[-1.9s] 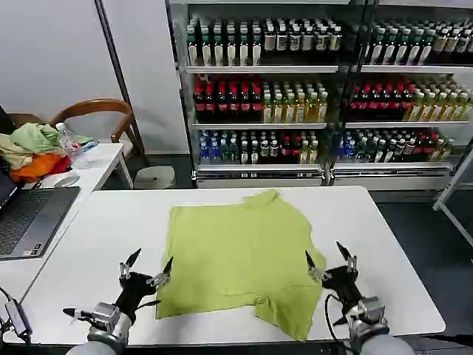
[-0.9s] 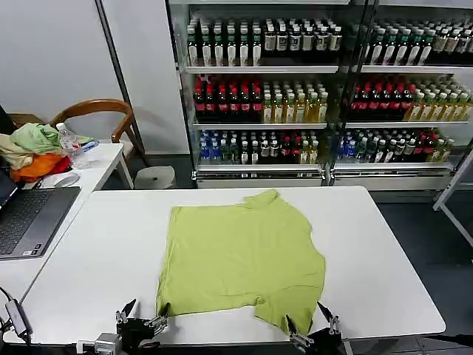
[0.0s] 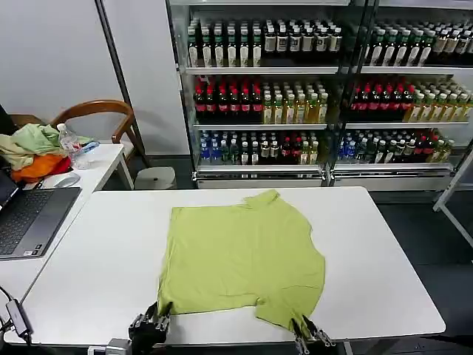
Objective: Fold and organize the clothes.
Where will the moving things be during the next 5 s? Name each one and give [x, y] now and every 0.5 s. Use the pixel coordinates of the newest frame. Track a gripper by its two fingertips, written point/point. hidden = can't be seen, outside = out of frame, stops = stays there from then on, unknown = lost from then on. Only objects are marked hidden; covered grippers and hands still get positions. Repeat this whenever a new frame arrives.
robot's left gripper: [167, 304]/[168, 304] [168, 302]/[169, 303] [158, 311]/[160, 312] [153, 319]/[154, 319] [156, 288]/[157, 288] [166, 271]/[167, 271] [170, 260]/[171, 260] [172, 254]/[173, 254] [157, 249]/[181, 255] [152, 254]/[177, 258] [154, 264]/[177, 267]
robot's right gripper: [297, 322]/[297, 322] [298, 316]/[298, 316] [305, 325]/[305, 325] [307, 320]/[307, 320] [307, 287]/[307, 287] [303, 269]/[303, 269] [300, 262]/[300, 262] [299, 261]/[299, 261] [292, 262]/[316, 254] [299, 271]/[324, 263] [311, 279]/[311, 279]

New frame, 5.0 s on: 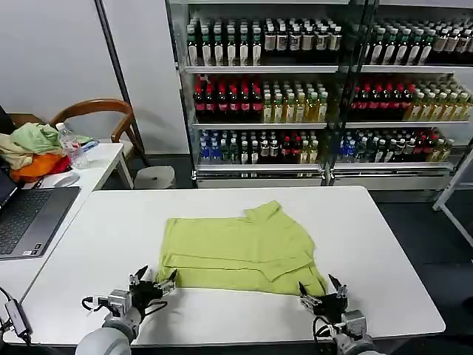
lime green T-shirt: [239, 254] [239, 258] [239, 263] [239, 268] [235, 277] stops
robot's left gripper: [154, 264]/[177, 267] [169, 272]/[170, 272] [171, 276]/[172, 276] [164, 288]/[165, 288] [145, 295]/[172, 302] [138, 280]/[166, 286] [139, 256]/[165, 261] [147, 240]/[170, 244] [149, 235]/[171, 239] [155, 234]/[162, 235] [161, 238]/[162, 238]
robot's right gripper: [311, 279]/[311, 279] [309, 284]/[309, 284] [309, 289]/[309, 289] [313, 301]/[313, 301] [300, 315]/[326, 305] [307, 295]/[334, 285] [294, 250]/[319, 244] [271, 223]/[293, 217] [255, 218]/[276, 214] [259, 218]/[262, 217] [261, 220]/[261, 220]

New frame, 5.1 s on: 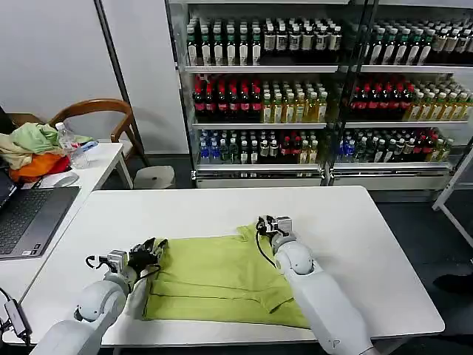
lime green T-shirt: [234, 278] [235, 280] [234, 280] [234, 286] [235, 291] [236, 292] [236, 292] [236, 292] [237, 292] [238, 292] [230, 291]
robot's left gripper: [162, 238]/[163, 238] [163, 237]/[165, 238] [162, 241]/[163, 241] [159, 255]/[161, 255] [158, 264]/[160, 264] [150, 270]/[175, 275] [145, 264]/[172, 268] [149, 275]/[175, 274] [162, 279]/[163, 279] [164, 281]/[166, 281] [151, 270]/[152, 270]
robot's right gripper: [260, 221]/[260, 221] [264, 220]/[264, 220] [273, 221]/[273, 221] [280, 239]/[280, 239] [288, 249]/[288, 249] [278, 262]/[302, 254] [288, 262]/[313, 254] [302, 266]/[329, 259] [306, 267]/[334, 260] [308, 267]/[335, 260] [314, 261]/[343, 255]

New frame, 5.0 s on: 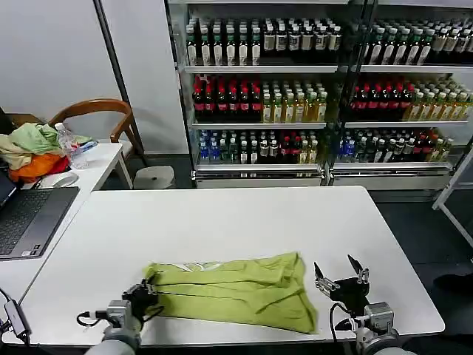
lime green T-shirt: [230, 291] [157, 284] [164, 284] [171, 284] [178, 283] [178, 284] [178, 284] [179, 284] [180, 284] [178, 282] [132, 270]
robot's left gripper: [151, 270]/[152, 270] [75, 254]/[77, 254] [109, 242]/[111, 242] [174, 249]/[176, 249] [188, 247]/[214, 252] [192, 244]/[219, 247] [136, 254]/[163, 254] [136, 269]/[152, 267] [151, 273]/[152, 273] [156, 261]/[157, 261] [98, 245]/[99, 245]
robot's right gripper: [314, 261]/[343, 255] [314, 257]/[342, 250] [320, 258]/[349, 251] [324, 257]/[353, 251] [325, 257]/[354, 250] [320, 255]/[349, 248] [318, 254]/[347, 246] [319, 253]/[347, 246] [318, 253]/[347, 246] [321, 251]/[350, 244] [317, 247]/[346, 240]

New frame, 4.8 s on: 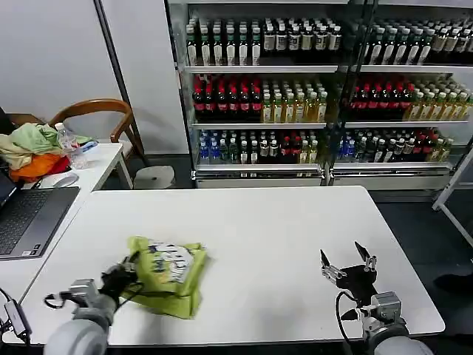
lime green T-shirt: [163, 277] [84, 259] [151, 277] [195, 265] [211, 268] [214, 270] [214, 270] [221, 266] [230, 262] [239, 258] [250, 254]
robot's left gripper: [135, 250]/[136, 249] [74, 226]/[76, 226] [184, 253]/[185, 254] [213, 238]/[239, 247] [220, 222]/[247, 228] [144, 219]/[174, 222] [125, 225]/[155, 227] [122, 230]/[151, 232] [124, 232]/[153, 234] [126, 232]/[155, 235] [133, 234]/[162, 237]
robot's right gripper: [320, 249]/[349, 242] [318, 247]/[347, 240] [325, 250]/[354, 243] [325, 248]/[354, 241] [312, 246]/[340, 239] [254, 258]/[278, 253] [233, 272]/[255, 268] [243, 270]/[243, 270] [243, 264]/[243, 264] [264, 248]/[264, 248] [279, 245]/[279, 245]

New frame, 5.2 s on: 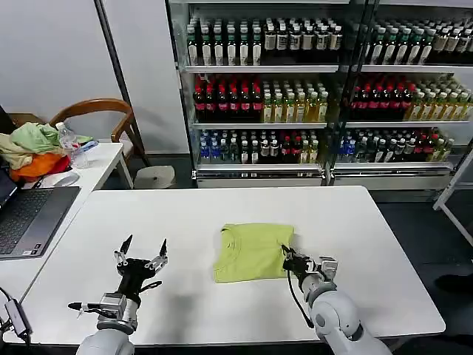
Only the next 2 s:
robot's left gripper: [137, 233]/[165, 236] [146, 222]/[175, 227] [158, 206]/[186, 213] [165, 198]/[192, 206] [162, 195]/[189, 202]
robot's right gripper: [270, 246]/[293, 246] [294, 238]/[318, 234] [335, 212]/[362, 208] [341, 203]/[368, 198] [343, 199]/[371, 192]

